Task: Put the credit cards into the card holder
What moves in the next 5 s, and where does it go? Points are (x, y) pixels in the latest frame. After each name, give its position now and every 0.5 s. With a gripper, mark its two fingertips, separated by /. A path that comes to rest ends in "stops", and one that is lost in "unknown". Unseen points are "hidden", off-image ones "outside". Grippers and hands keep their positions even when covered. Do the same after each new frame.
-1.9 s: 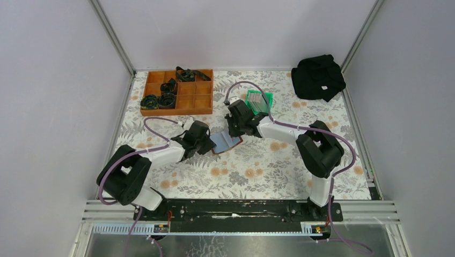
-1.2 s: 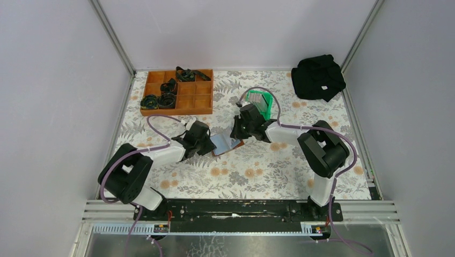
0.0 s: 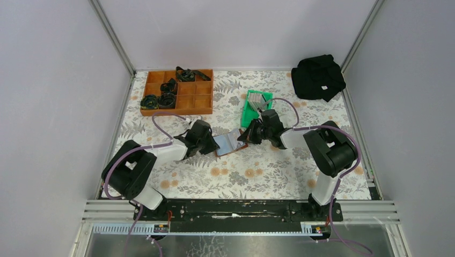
robot's right gripper: (239, 139)/(239, 139) (237, 138)/(237, 138) (238, 140)/(238, 140) (238, 139)/(238, 139) (235, 140)/(235, 140) (235, 141)/(235, 141) (232, 142)/(236, 142) (232, 143)/(237, 142) (231, 143)/(236, 143) stops

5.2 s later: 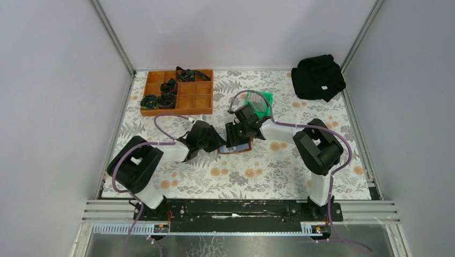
robot's right gripper: (227, 147)/(234, 145) (226, 149)/(234, 146) (227, 149)/(234, 147) (232, 145)/(236, 144) (236, 145)/(236, 145) (235, 145)/(235, 145) (234, 146)/(234, 146) (236, 142)/(237, 142) (233, 132)/(239, 131) (244, 99)/(252, 99) (253, 97)/(262, 98)

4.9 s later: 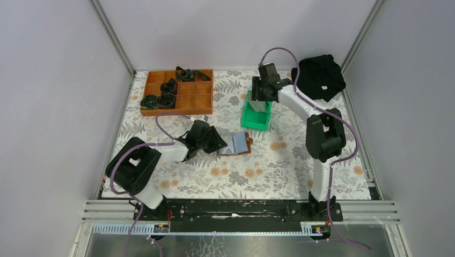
pale grey credit card: hidden hidden hidden (264, 103) (264, 102) (265, 103) (268, 104) (266, 102) (255, 121) (245, 142) (243, 151)
robot's left gripper: (220, 146)/(226, 144) (220, 147)/(226, 144) (220, 147)/(226, 144) (220, 147)/(226, 143) (220, 147)/(226, 143) (218, 147)/(224, 144) (216, 149)/(223, 146) (211, 153)/(219, 149) (206, 149)/(214, 146) (216, 144)/(226, 144) (226, 147)/(234, 149)
robot's right gripper: (253, 98)/(262, 99) (256, 97)/(265, 98) (259, 97)/(263, 97) (260, 97)/(261, 98) (260, 96)/(261, 96) (264, 97)/(264, 97) (270, 94)/(270, 94) (270, 93)/(270, 93) (261, 102)/(261, 102) (248, 143)/(248, 143) (242, 150)/(242, 150)

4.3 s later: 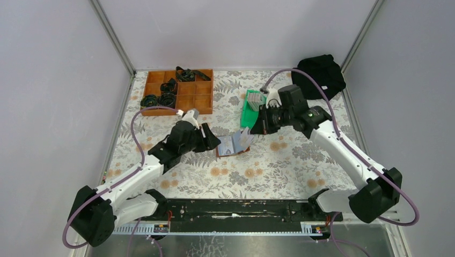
pale grey credit card: (246, 138) (244, 148) (241, 157) (239, 161) (237, 156) (234, 151) (234, 154) (234, 157) (233, 157) (227, 153) (227, 147)
robot's left gripper: (211, 143)/(221, 142) (224, 146)/(232, 148) (227, 148)/(233, 151) (225, 149)/(231, 152) (229, 154)/(233, 156) (231, 157)/(234, 157) (230, 156)/(232, 157) (230, 155)/(231, 156) (231, 155)/(231, 155) (225, 150)/(225, 150) (226, 141)/(226, 141)
robot's right gripper: (251, 132)/(251, 132) (243, 149)/(243, 149) (241, 150)/(241, 150) (241, 151)/(241, 151) (237, 150)/(237, 150) (234, 146)/(234, 146) (234, 148)/(234, 148) (235, 148)/(235, 148) (235, 147)/(236, 146) (235, 138)/(239, 137) (238, 135)/(238, 135)

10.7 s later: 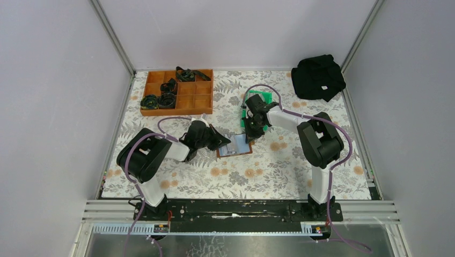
robot's left gripper: (230, 140)/(230, 140) (231, 142)/(231, 142) (231, 142)/(231, 142) (230, 142)/(230, 142) (232, 142)/(232, 142) (231, 143)/(231, 143) (232, 143)/(232, 143) (235, 143)/(235, 143) (237, 143)/(237, 143) stops
robot's right gripper: (247, 142)/(247, 142) (247, 142)/(247, 142) (247, 142)/(247, 142) (247, 142)/(247, 142) (247, 142)/(247, 142) (248, 142)/(248, 142) (248, 142)/(248, 142) (248, 142)/(248, 142) (248, 142)/(250, 142) (252, 143)/(257, 142) (255, 143)/(256, 142)

